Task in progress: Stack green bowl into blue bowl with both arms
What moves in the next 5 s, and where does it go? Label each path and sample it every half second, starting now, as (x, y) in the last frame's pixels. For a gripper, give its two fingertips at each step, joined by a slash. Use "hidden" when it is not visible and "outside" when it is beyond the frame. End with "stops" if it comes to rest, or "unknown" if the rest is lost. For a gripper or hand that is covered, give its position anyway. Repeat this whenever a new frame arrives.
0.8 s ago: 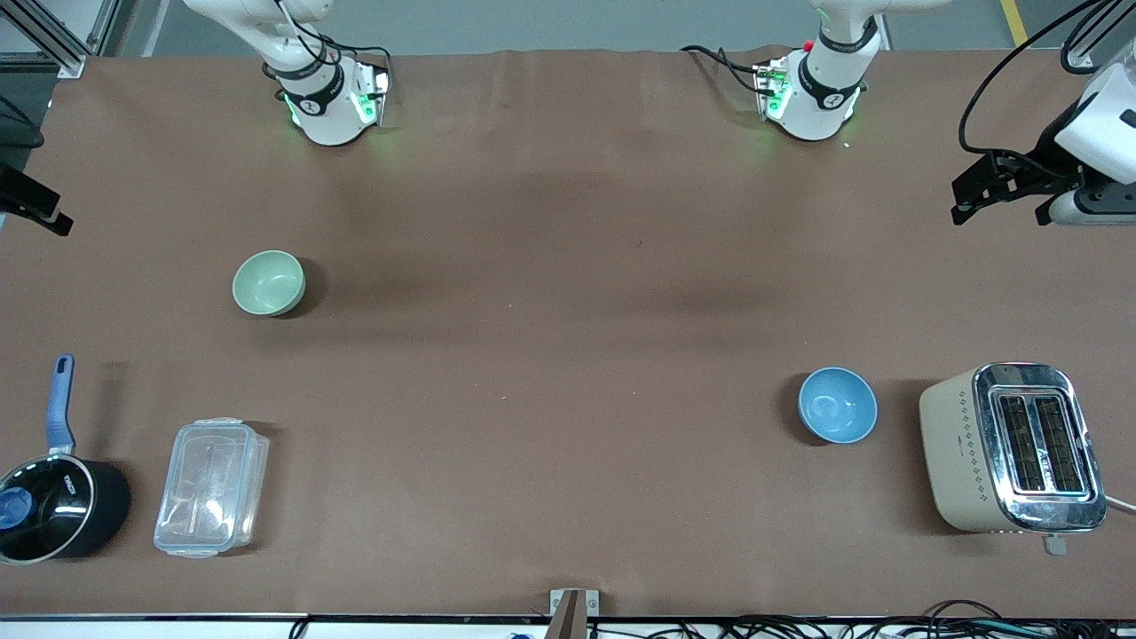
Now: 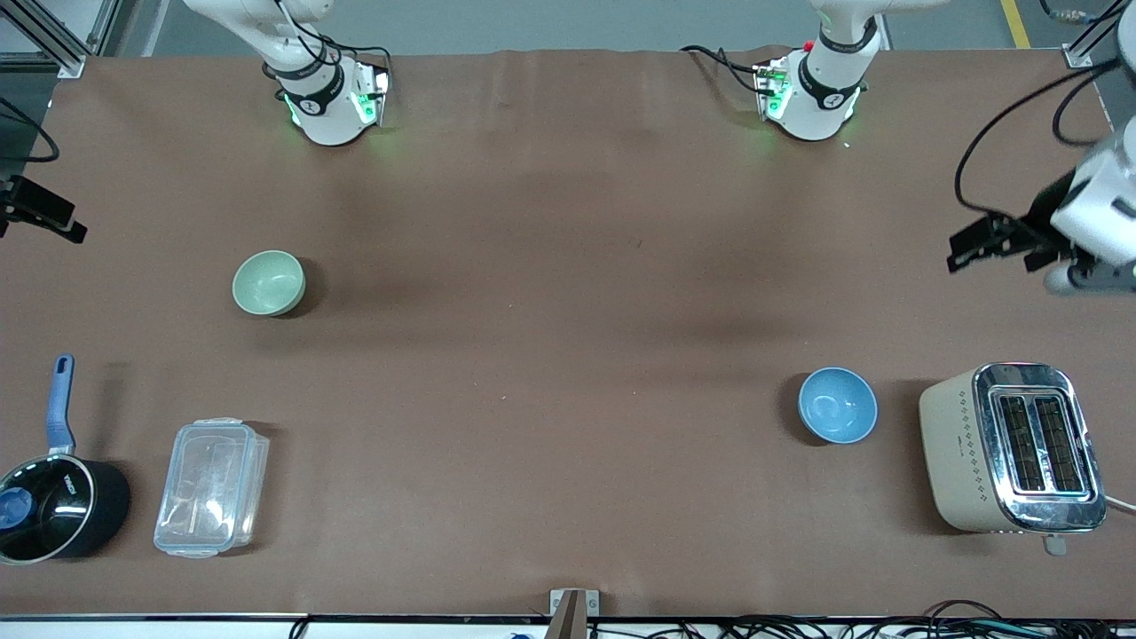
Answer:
green bowl: (268, 284) (268, 284) (268, 284) (268, 284) (268, 284) (271, 288) (276, 294) (288, 283) (329, 277) (391, 285) (456, 294)
blue bowl: (838, 406) (838, 406) (838, 406) (837, 407) (832, 411) (786, 419) (670, 397) (574, 357) (546, 341) stops
robot's left gripper: (951, 267)/(1022, 266) (896, 357)/(955, 353) (869, 392)/(924, 390) (856, 411)/(899, 409) (861, 411)/(869, 410) (830, 423)/(833, 423) (712, 398)/(715, 398) (601, 349)/(604, 349) (576, 332)/(579, 331) (570, 333)/(577, 332) (571, 364)/(609, 356)
robot's right gripper: (8, 231)/(81, 236) (64, 251)/(125, 255) (137, 277)/(178, 275) (213, 289)/(245, 284) (253, 303)/(269, 295) (261, 304)/(264, 303) (262, 314)/(264, 312) (268, 300)/(271, 299) (306, 293)/(309, 292) (368, 291)/(372, 290) (427, 302)/(431, 302)

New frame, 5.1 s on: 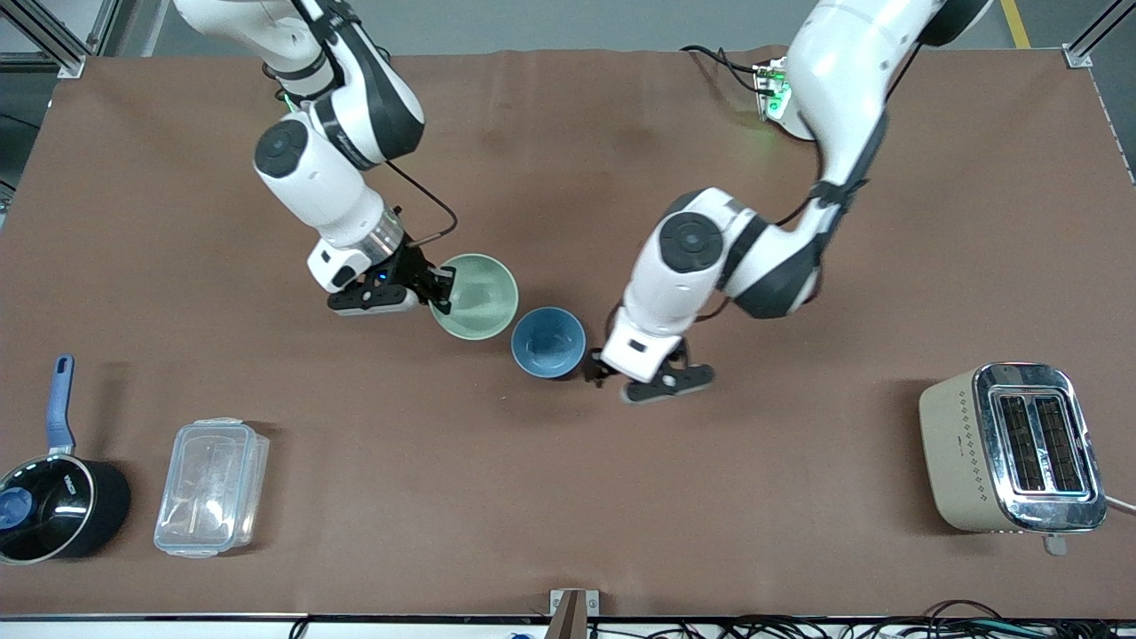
green bowl: (474, 296) (512, 313) (538, 322) (543, 330) (547, 339) stops
robot's left gripper: (596, 381)/(645, 370) (736, 397)/(793, 374) (878, 360)/(948, 340) (964, 281)/(1042, 272) (992, 241)/(1070, 233) (980, 236)/(1056, 229) (970, 235)/(1045, 230) (950, 233)/(1026, 230) (948, 232)/(1025, 229) (952, 231)/(1030, 229) (959, 231)/(1037, 229)
robot's right gripper: (442, 311)/(446, 310) (483, 325)/(487, 325) (508, 336)/(512, 335) (516, 341)/(520, 340) (516, 341)/(529, 340) (509, 344)/(541, 343) (410, 316)/(448, 317) (246, 267)/(299, 277) (79, 256)/(147, 264) outside/(73, 236) (19, 244)/(101, 246)

